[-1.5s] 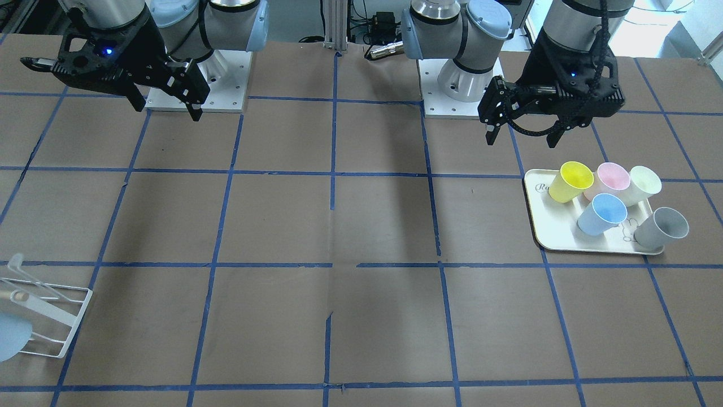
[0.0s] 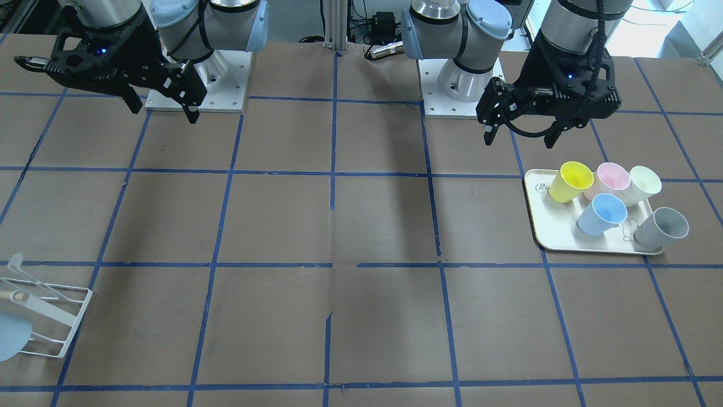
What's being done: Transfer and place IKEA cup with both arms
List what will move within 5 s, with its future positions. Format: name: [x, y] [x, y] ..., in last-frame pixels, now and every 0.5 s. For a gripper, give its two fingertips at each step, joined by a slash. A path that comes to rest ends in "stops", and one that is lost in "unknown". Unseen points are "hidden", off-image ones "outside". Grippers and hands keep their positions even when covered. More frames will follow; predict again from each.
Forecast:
robot's right gripper: [193, 120]/[141, 111] [183, 132]/[130, 122] [144, 162]/[91, 151] [69, 209]/[7, 203] [23, 251]/outside [1, 274]/outside outside outside [6, 315]/outside [9, 315]/outside [9, 317]/outside

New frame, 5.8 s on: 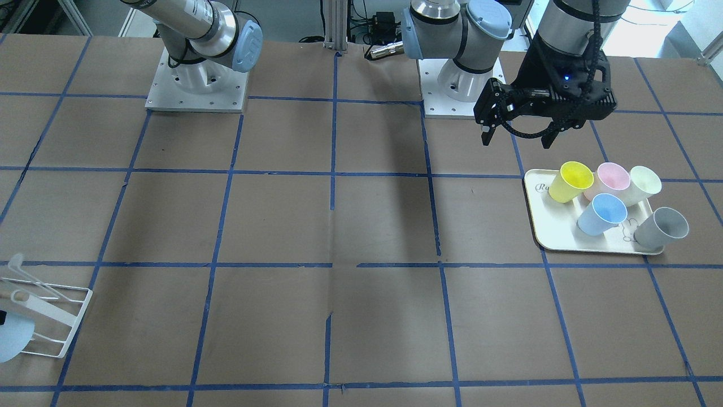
light blue cup: [8, 336] [3, 332] [0, 330] hidden hidden hidden [88, 268] [206, 236] [273, 209] [318, 183] [364, 157]
robot's left gripper: [542, 145]/[487, 142] [542, 145]/[487, 142] [542, 145]/[488, 142] [542, 145]/[488, 142] [542, 145]/[488, 142] [534, 146]/[481, 141] [527, 143]/[478, 134] [497, 121]/[463, 95] [451, 109]/[434, 57] [449, 119]/[428, 49] [412, 121]/[386, 52]
robot's right gripper: [3, 318]/outside outside outside outside outside outside [85, 247]/[56, 260] [221, 209]/[200, 220] [297, 182]/[283, 190] [322, 158]/[314, 164] [359, 136]/[350, 141]

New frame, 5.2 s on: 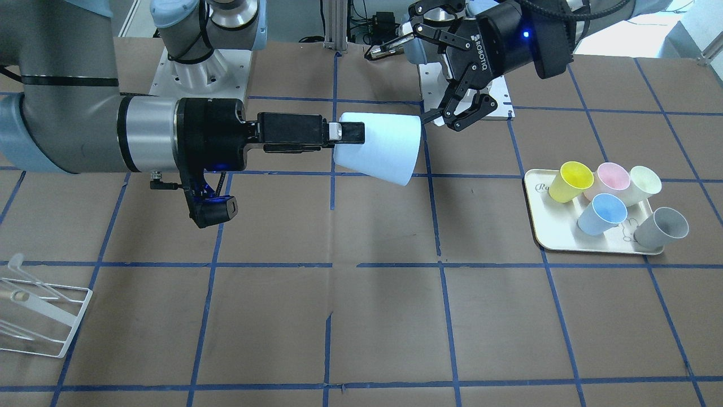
light blue cup: [381, 147] [392, 133] [397, 122] [400, 115] [399, 111] [399, 111] [400, 111] [400, 110] [400, 107] [399, 104] [404, 102]
robot's left gripper: [408, 120]/[382, 50] [420, 110]/[394, 35] [437, 100]/[413, 20] [438, 114]/[415, 35] [436, 117]/[413, 39] [416, 112]/[395, 35] [398, 109]/[377, 31] [395, 104]/[379, 60] [390, 90]/[383, 71] [390, 85]/[383, 66] [389, 80]/[384, 66]
robot's right gripper: [364, 128]/[354, 132] [372, 117]/[361, 121] [382, 109]/[369, 114] [382, 95]/[369, 101] [382, 94]/[369, 100] [382, 94]/[369, 100] [382, 94]/[370, 100] [383, 94]/[370, 100] [382, 94]/[369, 100] [380, 89]/[365, 97] [363, 90]/[345, 98]

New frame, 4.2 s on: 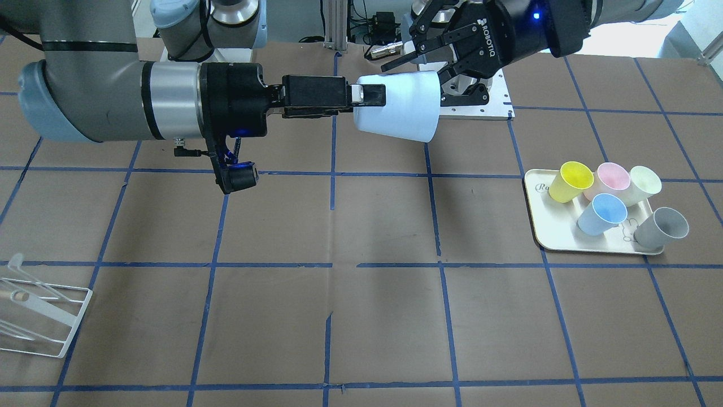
light blue cup: [400, 106] [398, 102] [417, 106] [449, 116] [499, 147] [551, 180] [575, 198] [584, 208] [575, 210] [566, 213] [564, 212]
robot's left gripper: [390, 88]/[383, 69] [390, 84]/[383, 65] [388, 74]/[387, 70] [431, 90]/[430, 87] [490, 155]/[488, 154] [531, 187]/[529, 186] [568, 187]/[566, 187] [571, 201]/[570, 200] [562, 209]/[560, 209] [552, 210]/[551, 209] [565, 211]/[543, 205]
robot's right gripper: [382, 94]/[369, 100] [376, 86]/[359, 95] [323, 103]/[307, 108] [214, 121]/[198, 117] [156, 136]/[116, 122] [173, 152]/[121, 134] [189, 143]/[141, 126] [197, 105]/[147, 96] [191, 114]/[138, 106] [195, 121]/[144, 112] [195, 120]/[143, 112]

